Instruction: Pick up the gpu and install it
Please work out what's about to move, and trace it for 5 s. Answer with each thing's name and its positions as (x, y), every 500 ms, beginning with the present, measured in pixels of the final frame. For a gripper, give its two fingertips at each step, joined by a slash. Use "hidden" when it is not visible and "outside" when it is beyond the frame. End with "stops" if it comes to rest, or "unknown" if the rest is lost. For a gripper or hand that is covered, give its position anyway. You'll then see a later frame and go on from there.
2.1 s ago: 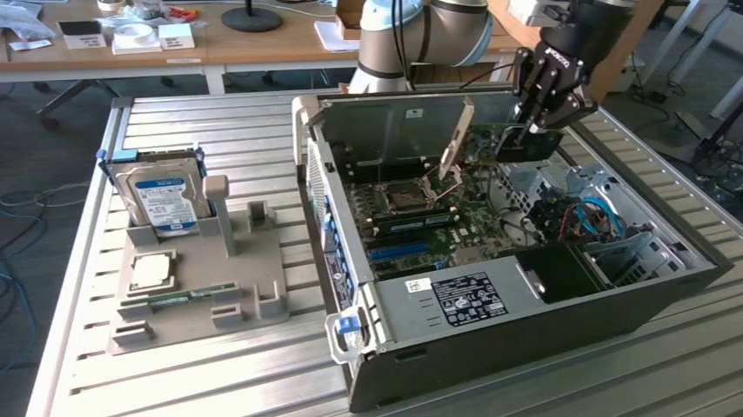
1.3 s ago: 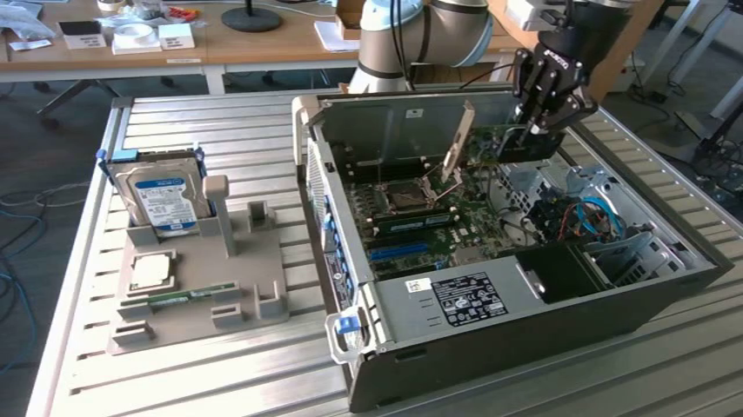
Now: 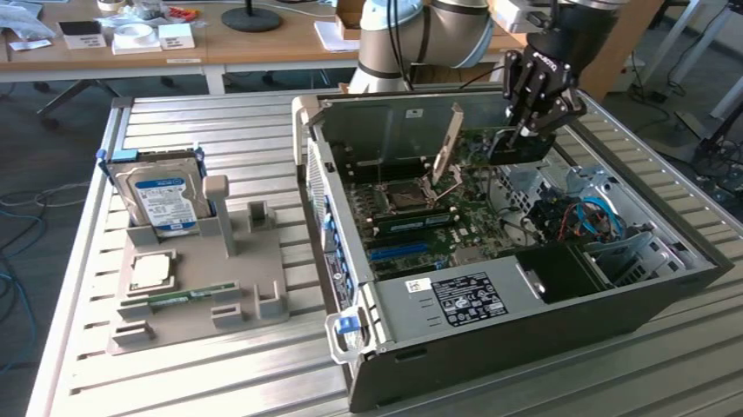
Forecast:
graphics card with metal bracket: (493, 147) (491, 149) (489, 151) (487, 152) (485, 154) (483, 155) (481, 157) (478, 159) (475, 162) stops
gripper: (507, 138)/(513, 146) (503, 141)/(509, 149) (501, 143)/(507, 151) (501, 144)/(507, 152) (500, 144)/(506, 152) (497, 146)/(503, 154) (493, 148)/(498, 156) (493, 149)/(498, 158) (490, 154)/(495, 162) stops

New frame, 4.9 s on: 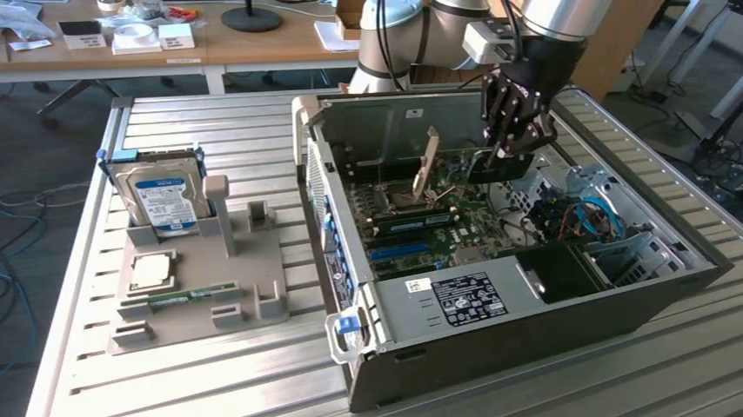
graphics card with metal bracket: (471, 166) (470, 167) (468, 169) (466, 171) (464, 172) (461, 175) (458, 178) (457, 179) stops
gripper: (486, 158)/(491, 166) (486, 158)/(491, 166) (483, 160)/(489, 169) (481, 162)/(487, 171) (480, 164)/(485, 173) (477, 167)/(482, 175) (474, 169)/(479, 178) (472, 171)/(477, 180) stops

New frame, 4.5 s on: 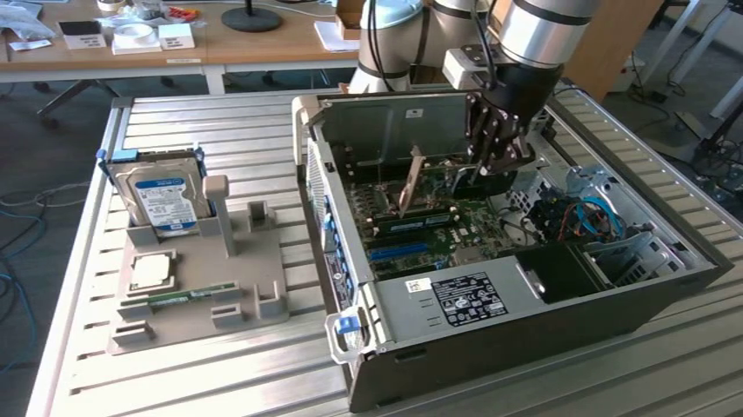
graphics card with metal bracket: (455, 182) (454, 182) (453, 183) (451, 184) (450, 185) (449, 187) (447, 189) (446, 191) (444, 193) (441, 195) (439, 197)
gripper: (471, 174)/(476, 182) (471, 174)/(475, 183) (469, 175)/(474, 183) (467, 175)/(472, 183) (466, 176)/(470, 185) (465, 178)/(469, 187) (464, 181)/(468, 190) (462, 183)/(467, 192) (460, 184)/(465, 193) stops

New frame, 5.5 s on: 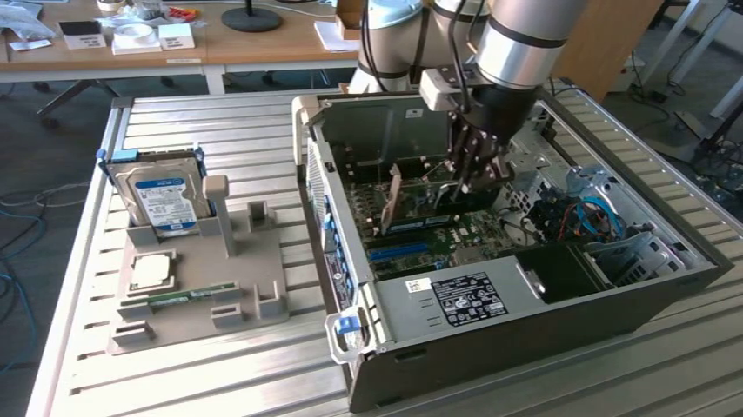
graphics card with metal bracket: (437, 199) (433, 202) (430, 204) (429, 206) (427, 209) (425, 211) (423, 214) (421, 217) stops
gripper: (453, 190)/(457, 199) (448, 193)/(452, 202) (447, 194)/(451, 203) (444, 197)/(449, 206) (442, 200)/(447, 209) (440, 201)/(445, 210) (439, 206)/(443, 215) (436, 207)/(440, 216) stops

